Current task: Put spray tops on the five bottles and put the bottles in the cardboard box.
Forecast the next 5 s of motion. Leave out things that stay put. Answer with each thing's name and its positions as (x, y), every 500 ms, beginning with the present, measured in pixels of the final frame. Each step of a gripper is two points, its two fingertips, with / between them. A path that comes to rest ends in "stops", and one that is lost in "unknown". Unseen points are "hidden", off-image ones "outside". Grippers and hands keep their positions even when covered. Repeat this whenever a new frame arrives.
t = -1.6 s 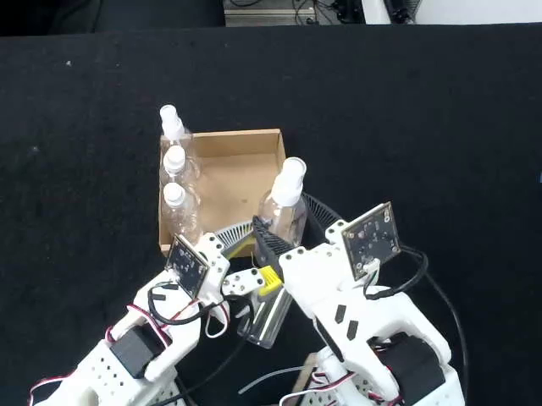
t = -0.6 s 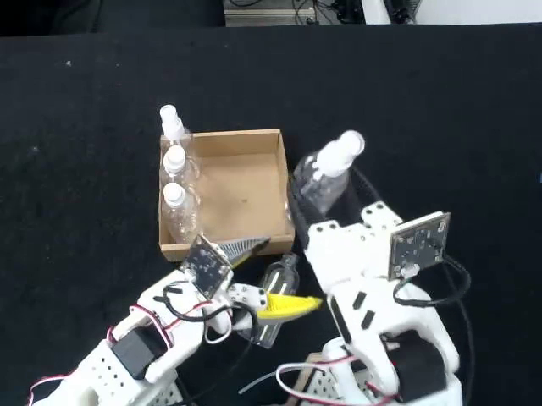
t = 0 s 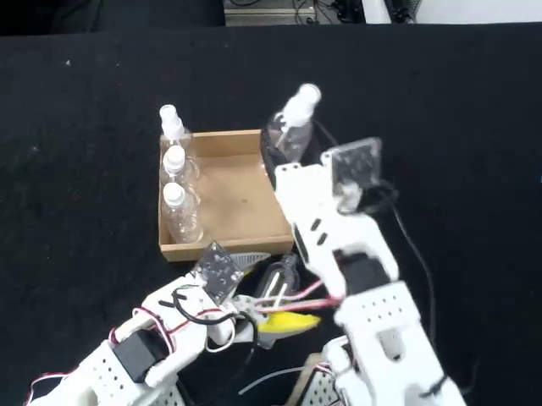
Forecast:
clear bottle with white spray top: (291, 132) (287, 129) (281, 128) (275, 131) (268, 132) (253, 132) (248, 137) (250, 141) (252, 139) (254, 137) (256, 136)
left gripper: (271, 255)/(321, 320) (228, 227)/(259, 261) (170, 201)/(186, 208) (53, 184)/(69, 180) (29, 187)/(42, 179) (43, 190)/(57, 183) stops
right gripper: (264, 129)/(312, 119) (260, 129)/(306, 117) (257, 129)/(300, 117) (252, 133)/(292, 122) (248, 134)/(286, 123) (233, 134)/(272, 122) (228, 137)/(265, 124) (230, 139)/(266, 125) (232, 136)/(269, 122) (234, 134)/(271, 120) (236, 133)/(273, 118)

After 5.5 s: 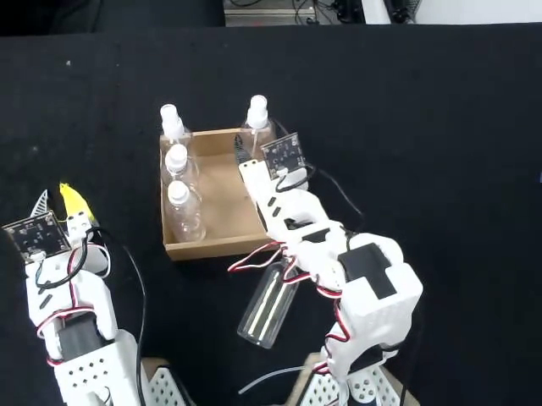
right gripper: (237, 134)/(274, 118) (241, 132)/(281, 115) (242, 134)/(282, 118) (241, 118)/(285, 101) (246, 88)/(298, 69) (286, 115)/(341, 99) (299, 172)/(350, 164) (279, 223)/(323, 222) (260, 273)/(296, 280) (281, 281)/(315, 288) (312, 278)/(346, 284)

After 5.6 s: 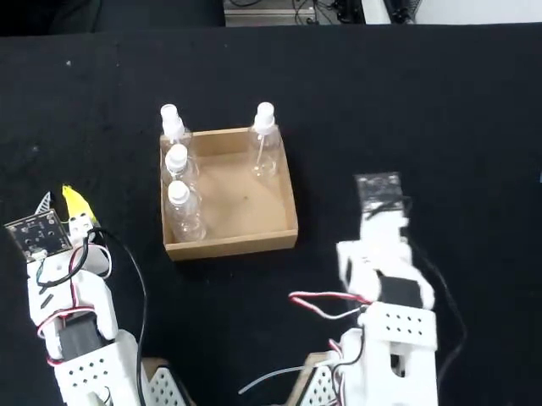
clear plastic bottle: hidden hidden (354, 294) (348, 297) (348, 301) (379, 296) (432, 266) hidden hidden hidden hidden
left gripper: (50, 191)/(64, 185) (50, 191)/(64, 185) (50, 191)/(64, 185) (50, 191)/(64, 185) (50, 191)/(64, 185) (50, 191)/(64, 185) (50, 191)/(64, 185) (50, 191)/(64, 185) (76, 186)/(90, 183) (140, 174)/(153, 177) (204, 162)/(216, 170)
right gripper: (349, 275)/(383, 279) (344, 284)/(378, 281) (338, 293)/(374, 282) (332, 299)/(366, 287) (331, 305)/(365, 291) (362, 299)/(397, 287) (420, 267)/(454, 259) (436, 251)/(468, 250) (444, 250)/(476, 251) (461, 245)/(495, 248) (478, 240)/(514, 245)

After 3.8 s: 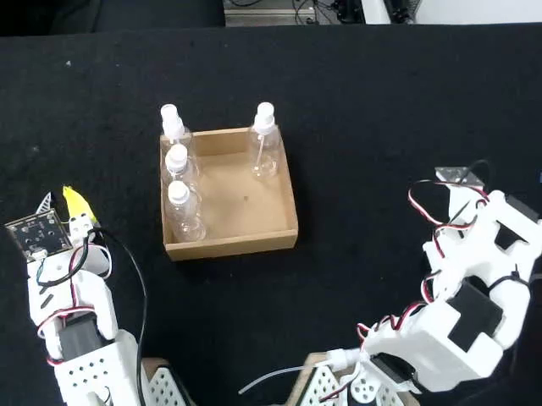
left gripper: (50, 191)/(64, 185) (114, 179)/(128, 179) (178, 167)/(191, 173) (242, 155)/(254, 167) (301, 291)/(307, 314) (329, 332)/(336, 356) (334, 330)/(342, 354) (333, 321)/(342, 346) (333, 313)/(342, 339) (337, 330)/(346, 355) (339, 337)/(347, 362)
right gripper: (437, 252)/(468, 252) (454, 247)/(487, 249) (471, 242)/(506, 246) (488, 237)/(525, 244) outside outside outside outside outside outside outside

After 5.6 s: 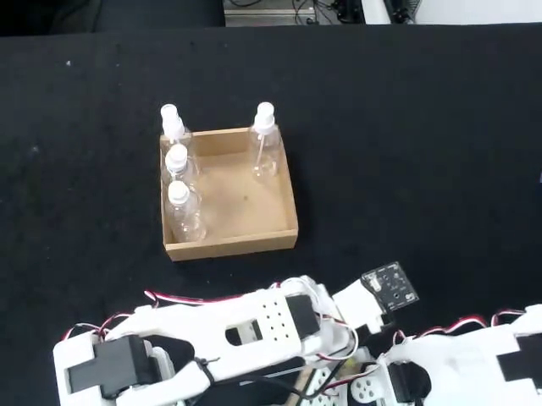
white spray top with tube: (319, 364) (323, 365) (321, 363) (320, 363) (320, 361) (322, 348) (321, 328) (319, 333) (317, 338) (315, 337) (312, 311)
left gripper: (340, 338)/(348, 364) (340, 336)/(348, 355) (334, 287)/(345, 310) (335, 325)/(344, 350) (339, 348)/(346, 372) (342, 339)/(347, 361) (349, 314)/(354, 329) (348, 321)/(353, 336) (346, 328)/(351, 343) (347, 328)/(352, 343) (349, 301)/(355, 317)

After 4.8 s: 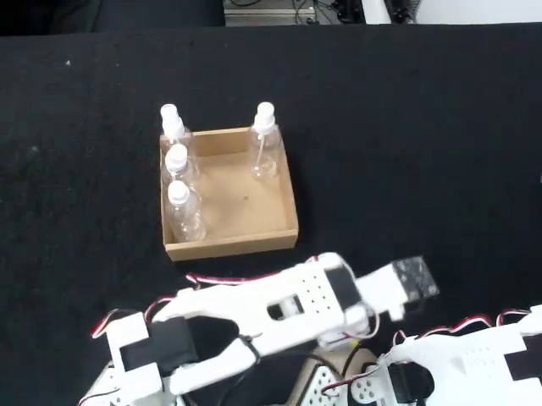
clear plastic bottle: hidden hidden hidden hidden hidden hidden hidden (391, 154) (317, 168) (293, 181) (294, 187)
white spray top with tube: (313, 336) (311, 311) (309, 315) (314, 314) (318, 303) (296, 258) (247, 199) (197, 148) (176, 125) (206, 120) (245, 109)
left gripper: (348, 327)/(353, 343) (346, 300)/(351, 316) (345, 299)/(351, 315) (349, 300)/(355, 315) (353, 288)/(358, 302) (332, 240)/(340, 255) (255, 182)/(278, 195) (182, 131)/(218, 137) (149, 109)/(196, 107) (177, 104)/(228, 105) (224, 87)/(271, 94)
right gripper: outside outside outside outside outside outside outside (363, 154)/(415, 144) (290, 165)/(341, 154) (266, 180)/(313, 162) (267, 187)/(312, 164)

